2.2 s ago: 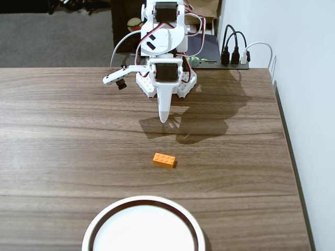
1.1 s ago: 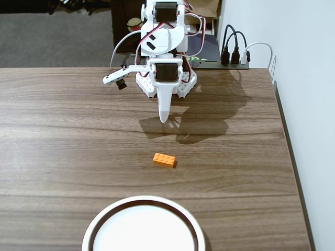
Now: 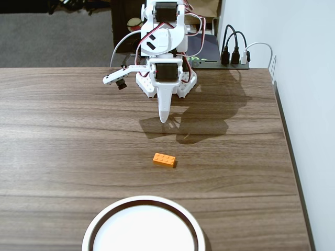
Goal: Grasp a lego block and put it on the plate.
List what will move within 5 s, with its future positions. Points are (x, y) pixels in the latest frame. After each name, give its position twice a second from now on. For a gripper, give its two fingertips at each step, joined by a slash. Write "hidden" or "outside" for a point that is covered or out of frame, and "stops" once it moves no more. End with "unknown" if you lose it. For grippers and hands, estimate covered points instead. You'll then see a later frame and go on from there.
gripper: (163, 122)/(163, 122) (162, 126)/(162, 126) (169, 131)/(169, 131) (170, 138)/(170, 138) (161, 144)/(161, 144) (157, 148)/(157, 148) (157, 150)/(153, 158) (164, 154)/(160, 163) (165, 159)/(161, 167) (167, 160)/(164, 166) (167, 160)/(165, 165)

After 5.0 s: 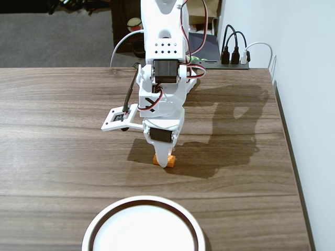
orange lego brick: (164, 160) (161, 177) (157, 194) (153, 208) (146, 213) (143, 221) (143, 230) stops
gripper: (167, 160)/(165, 165) (151, 165)/(149, 168) (144, 192)/(144, 194) (156, 210)/(156, 214) (148, 215)/(147, 220) (147, 217)/(145, 223) (147, 208)/(145, 217) (154, 169)/(154, 174) (163, 141)/(163, 141) (169, 133)/(169, 133) (169, 124)/(169, 124)

